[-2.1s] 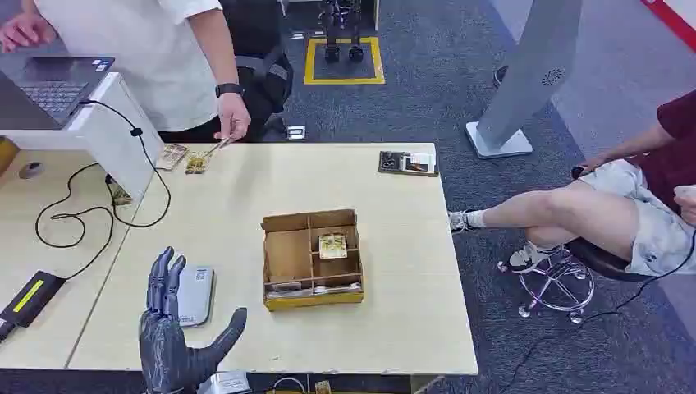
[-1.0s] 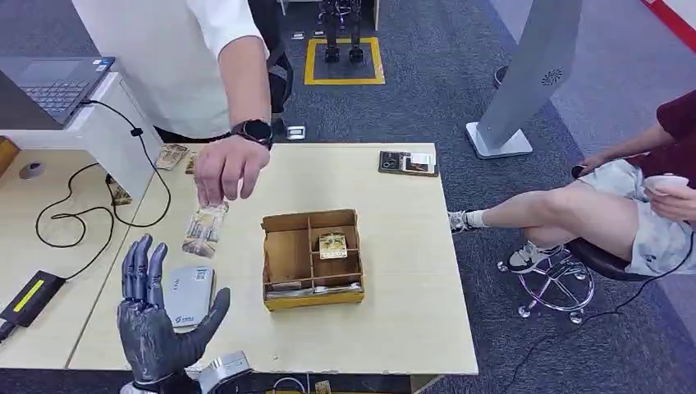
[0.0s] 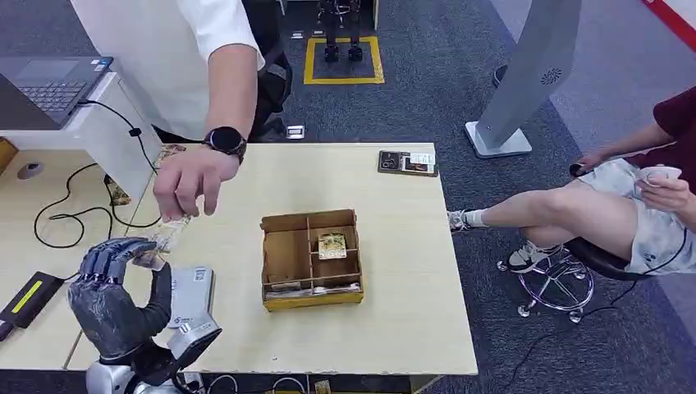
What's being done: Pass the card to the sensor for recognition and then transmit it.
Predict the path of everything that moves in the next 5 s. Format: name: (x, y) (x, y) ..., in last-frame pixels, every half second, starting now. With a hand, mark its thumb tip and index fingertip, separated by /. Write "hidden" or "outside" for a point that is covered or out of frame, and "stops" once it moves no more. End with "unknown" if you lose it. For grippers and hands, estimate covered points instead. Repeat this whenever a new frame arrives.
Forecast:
pastel illustrated card: (163, 241) (167, 241) (166, 241) (148, 244) (156, 260) (201, 280) (247, 300) (235, 287) (203, 264) (176, 265) (177, 279)
white VR controller: (660, 181) (644, 191) (625, 202) (600, 213) (588, 217) (584, 223) (580, 229) (589, 227) (587, 234) (576, 249) (573, 253)
robot hand: (162, 262)/(155, 246) (159, 259)/(158, 247) (153, 256)/(156, 246) (139, 253)/(142, 244) (156, 263)/(160, 255) (198, 285)/(203, 276) (240, 307)/(246, 298) (232, 292)/(235, 284) (203, 269)/(206, 261) (174, 270)/(175, 262) (176, 284)/(178, 275)
standing person's right hand (with watch): (175, 212)/(169, 221) (177, 172)/(172, 180) (169, 125)/(164, 133) (119, 52)/(111, 58) (72, 7)/(55, 8) outside outside (49, 51)/(47, 57) (137, 167)/(145, 182) (179, 249)/(192, 265) (194, 235)/(204, 248)
standing person's left hand: outside outside (13, 38)/(1, 40) (7, 12)/(0, 15) outside outside outside outside outside (51, 6)/(37, 8) (58, 8)/(41, 10)
seated person's right hand (white controller): (656, 177)/(636, 185) (641, 187)/(622, 197) (625, 197)/(606, 209) (603, 207)/(588, 222) (594, 210)/(580, 225) (589, 216)/(576, 231) (584, 222)/(572, 237) (595, 221)/(581, 235) (594, 228)/(582, 243) (584, 243)/(573, 258) (581, 247)/(569, 261)

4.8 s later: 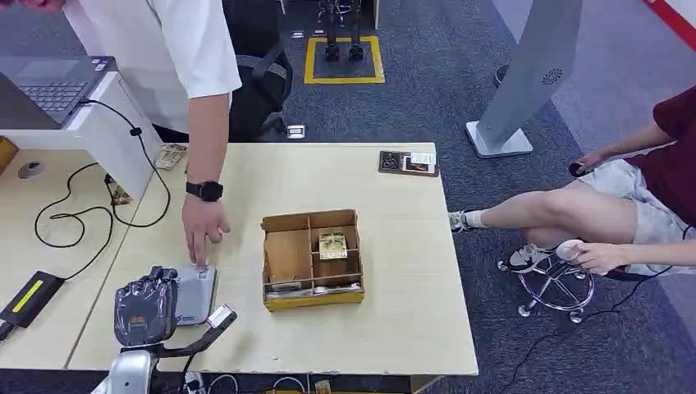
pastel illustrated card: (174, 278) (184, 281) (193, 278) (200, 267) (208, 256) (196, 227) (202, 208) (201, 187) (199, 166) stops
white VR controller: (574, 253) (572, 254) (577, 246) (589, 226) (601, 207) (594, 186) (605, 169) (633, 167) (663, 169) (645, 169) (621, 169)
robot hand: (174, 282)/(175, 273) (181, 288)/(184, 280) (187, 285)/(192, 278) (193, 274)/(197, 266) (198, 263)/(203, 255) (186, 236)/(189, 227) (196, 219)/(194, 200) (221, 246)/(195, 212) (249, 281)/(195, 228) (266, 297)/(230, 246) (283, 311)/(272, 263)
standing person's right hand (with watch): (191, 255)/(201, 269) (198, 194)/(208, 207) (200, 169)/(214, 184) (198, 183)/(219, 207) (196, 197)/(224, 229) (209, 201)/(202, 221) (216, 191)/(211, 202) (174, 144)/(169, 153) (126, 92)/(119, 101) (82, 55)/(73, 61) (38, 21)/(28, 23)
seated person's right hand (white controller): (582, 246)/(570, 261) (579, 248)/(568, 262) (583, 241)/(571, 253) (593, 222)/(579, 234) (604, 204)/(586, 215) (596, 182)/(579, 193) (602, 164)/(584, 174) (629, 162)/(611, 172) (659, 162)/(641, 174) (641, 162)/(624, 172) (615, 162)/(599, 170)

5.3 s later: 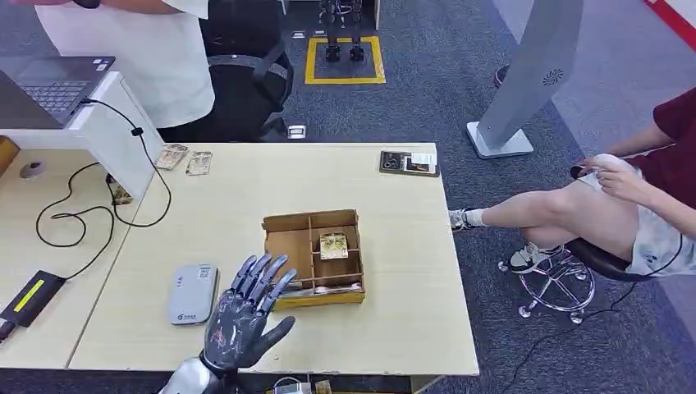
white VR controller: (608, 169) (602, 176) (597, 183) (592, 189) (591, 190) (591, 189) (592, 188) stops
robot hand: (291, 319)/(294, 272) (290, 316)/(293, 265) (288, 313)/(292, 259) (284, 308)/(288, 254) (271, 299)/(273, 254) (268, 296)/(270, 256) (268, 294)/(270, 260) (268, 295)/(270, 260) (269, 306)/(271, 249) (273, 308)/(277, 254) (276, 311)/(283, 259)
seated person's right hand (white controller): (601, 162)/(586, 169) (598, 170)/(583, 178) (594, 178)/(581, 187) (591, 184)/(578, 194) (591, 187)/(578, 196) (591, 186)/(578, 194) (593, 184)/(578, 192) (594, 182)/(579, 190) stops

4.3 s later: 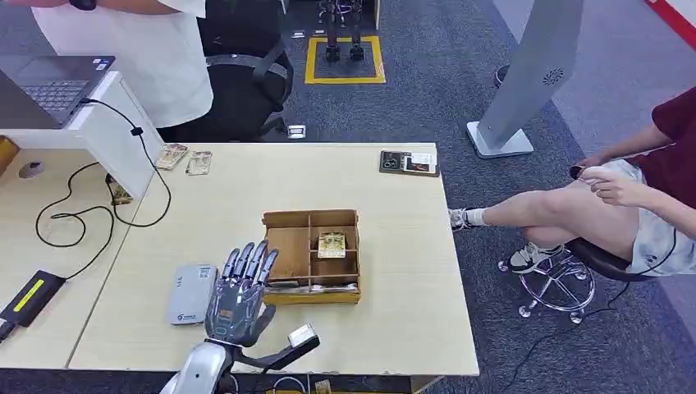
golden brown card: (283, 283) (283, 283) (283, 283) (282, 285) (282, 288) (281, 292) (282, 294) (274, 281) (258, 257) (240, 215) (224, 171)
white VR controller: (600, 182) (597, 183) (593, 184) (592, 185) (592, 185) (595, 183) (607, 173) (605, 161) (596, 148) (582, 131) (573, 117)
robot hand: (272, 307)/(275, 251) (275, 310)/(281, 257) (277, 312)/(287, 262) (279, 309)/(287, 271) (279, 302)/(284, 282) (278, 299)/(282, 287) (278, 297)/(282, 287) (264, 280)/(271, 271) (239, 253)/(252, 244) (216, 212)/(232, 204) (201, 167)/(215, 157)
standing person's right hand (with watch): outside outside outside outside outside outside outside outside (30, 2)/(19, 9) (95, 47)/(79, 55) (231, 151)/(210, 154)
seated person's right hand (white controller): (600, 176)/(585, 183) (597, 178)/(582, 185) (593, 179)/(579, 187) (592, 180)/(577, 188) (592, 180)/(577, 188) (595, 177)/(580, 186) (605, 167)/(590, 175) (605, 153)/(588, 161) (598, 139)/(578, 145) (589, 121)/(564, 128) (582, 104)/(554, 115)

